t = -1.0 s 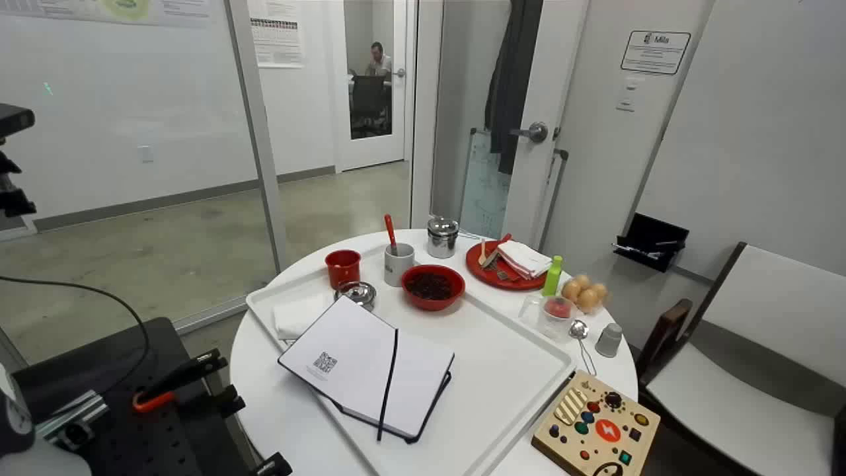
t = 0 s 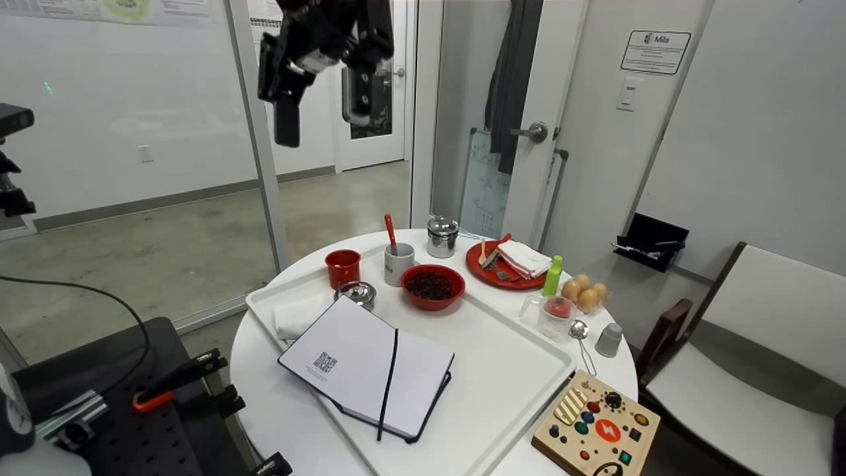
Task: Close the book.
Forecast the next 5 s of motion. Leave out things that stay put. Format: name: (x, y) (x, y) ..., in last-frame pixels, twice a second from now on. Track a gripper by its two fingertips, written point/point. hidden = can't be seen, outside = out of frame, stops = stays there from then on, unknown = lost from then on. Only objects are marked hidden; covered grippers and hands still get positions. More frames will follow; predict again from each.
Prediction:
gripper: (353, 125)/(290, 147) (349, 145)/(302, 175) (354, 147)/(306, 175) (369, 188)/(319, 203) (350, 229)/(303, 239) (355, 242)/(310, 251) (333, 258)/(291, 267) (303, 276)/(267, 290) (313, 282)/(278, 293) (315, 282)/(280, 293) (319, 294)/(289, 307)

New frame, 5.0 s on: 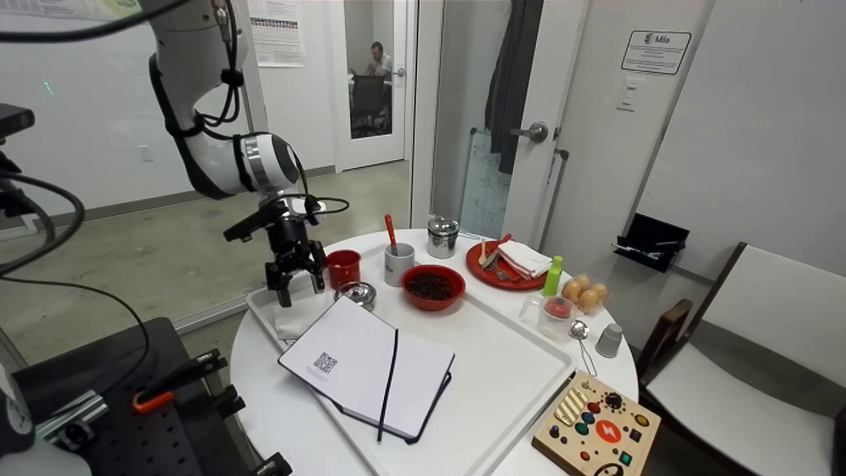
dark blue notebook with white pages: (369, 366) (369, 366) (369, 366) (369, 366) (369, 366) (370, 366) (374, 365) (385, 367) (396, 372) (402, 375) (409, 381)
gripper: (319, 294)/(289, 307) (328, 304)/(300, 319) (337, 315)/(310, 331) (343, 318)/(316, 335) (347, 316)/(322, 335) (347, 315)/(324, 335) (353, 309)/(331, 330) (363, 309)/(343, 331) (371, 315)/(352, 336) (377, 317)/(360, 339) (390, 322)/(374, 343)

